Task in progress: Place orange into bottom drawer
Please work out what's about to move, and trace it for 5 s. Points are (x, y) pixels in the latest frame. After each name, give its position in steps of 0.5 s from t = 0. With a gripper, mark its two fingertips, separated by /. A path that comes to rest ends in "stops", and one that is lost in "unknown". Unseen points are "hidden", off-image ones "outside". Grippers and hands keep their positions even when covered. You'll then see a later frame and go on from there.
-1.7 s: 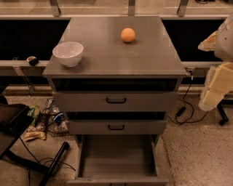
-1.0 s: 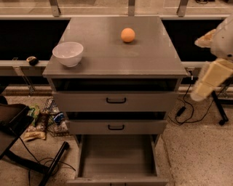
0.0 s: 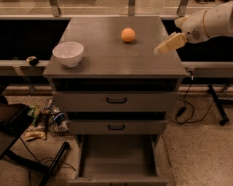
orange: (128, 35) (128, 35) (128, 35) (128, 35) (128, 35) (128, 35) (128, 34) (127, 33) (126, 33) (126, 31) (144, 15)
robot gripper: (157, 53)/(155, 50) (148, 46)/(146, 44) (140, 41)/(139, 39) (133, 38)/(133, 35) (127, 34)/(126, 31) (124, 32)/(124, 29) (123, 32)/(124, 29) (122, 33)/(124, 29) (121, 33)/(123, 29) (121, 31)/(123, 27) outside

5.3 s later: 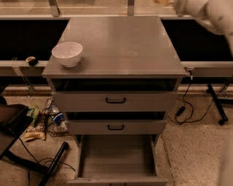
orange: (160, 0) hidden (203, 8) (189, 62) (173, 98) (167, 105) (162, 111) (150, 129) (143, 145) (141, 150) (139, 151)
robot gripper: outside outside (196, 5)/(198, 2) (180, 61)/(185, 56) (167, 97)/(170, 95) (161, 104)/(165, 101) (156, 110)/(159, 108) (145, 127)/(148, 126) (138, 142)/(140, 143) (135, 148)/(138, 150) (133, 149)/(135, 151)

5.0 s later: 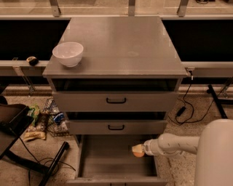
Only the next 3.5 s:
orange: (139, 151) (135, 156) (131, 161) stops
robot gripper: (133, 149)/(135, 151) (129, 154)/(132, 157) (126, 158)/(129, 162) (125, 158)/(129, 162) (124, 159)/(129, 162) (121, 159)/(129, 162) (121, 161)/(129, 163) (130, 166)/(135, 165)

